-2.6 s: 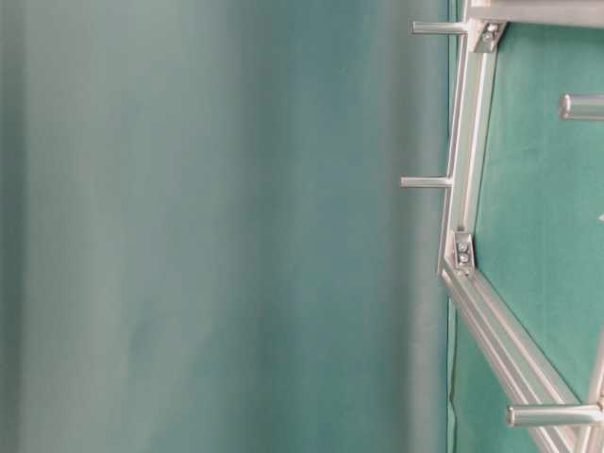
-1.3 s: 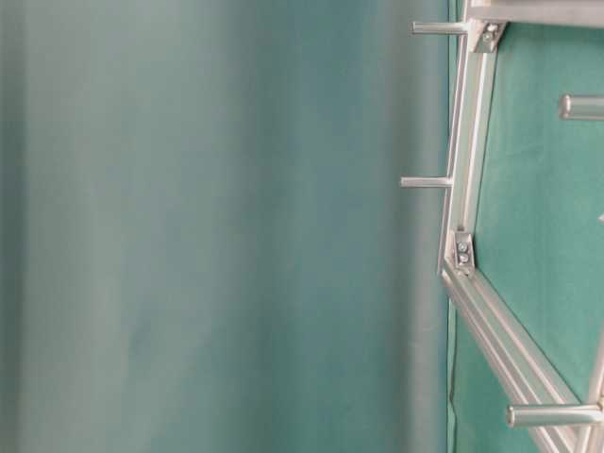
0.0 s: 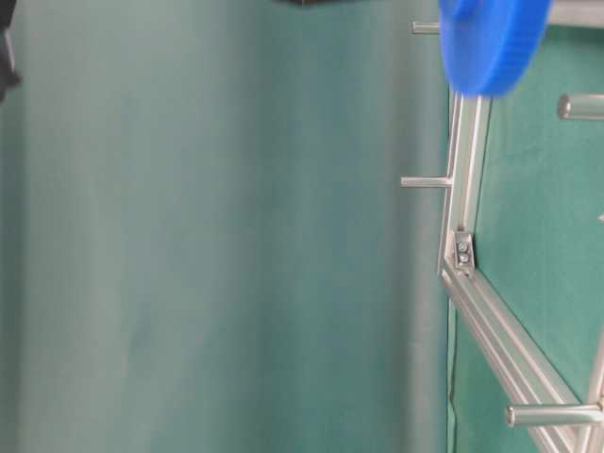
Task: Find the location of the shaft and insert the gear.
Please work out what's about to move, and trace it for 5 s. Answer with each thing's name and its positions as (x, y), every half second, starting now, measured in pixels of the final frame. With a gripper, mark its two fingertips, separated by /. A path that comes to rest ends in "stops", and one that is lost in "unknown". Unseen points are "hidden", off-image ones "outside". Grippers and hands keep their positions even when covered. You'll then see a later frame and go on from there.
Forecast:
blue plastic gear: (494, 9) (514, 66) (547, 88) (558, 105) (553, 135) (546, 153) (542, 116) (540, 78) (549, 77) (549, 85) (550, 88)
black robot gripper: outside (504, 76)/(511, 61) (547, 93)/(553, 77) (562, 112)/(569, 96) (559, 146)/(566, 131) (551, 170)/(558, 156) (542, 137)/(550, 124) (534, 85)/(542, 71) (549, 79)/(557, 65) (549, 89)/(560, 75) (550, 93)/(561, 79)

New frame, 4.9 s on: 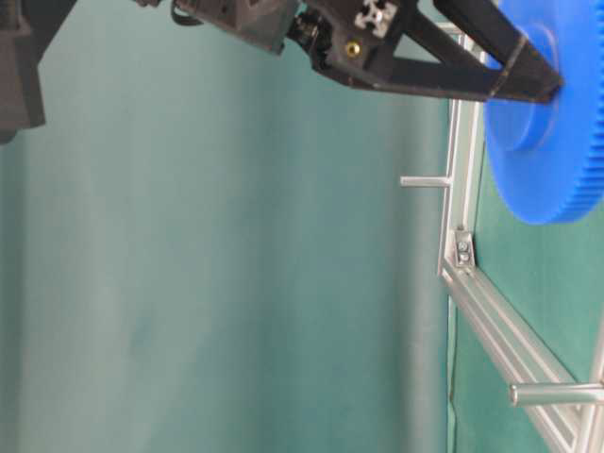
blue plastic gear: (550, 91) (557, 84) (565, 78) (551, 80) (562, 73) (562, 75) (562, 77) (570, 77) (580, 77) (593, 83) (598, 87)
black robot gripper: (550, 96)/(562, 83) (559, 88)/(570, 73) (570, 81)/(582, 65) (552, 86)/(562, 72) (564, 76)/(576, 62) (564, 79)/(576, 64) (564, 81)/(575, 67) (577, 82)/(585, 67) (596, 81)/(598, 66) (602, 83)/(602, 65) (602, 85)/(602, 66)

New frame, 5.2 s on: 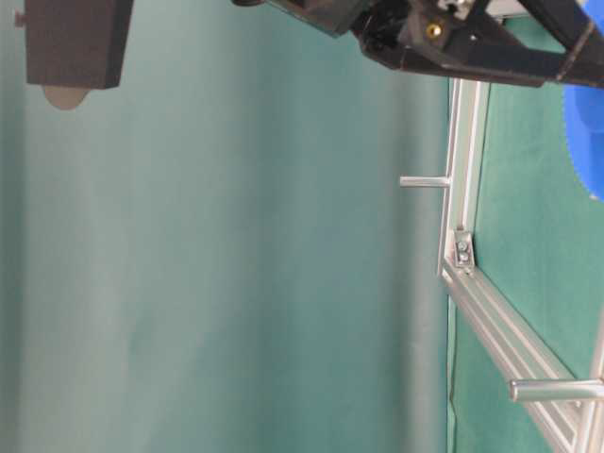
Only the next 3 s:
black robot gripper: (602, 85)/(602, 67) (534, 73)/(546, 58) (439, 64)/(451, 49) (398, 50)/(413, 31) (349, 30)/(368, 6) stops

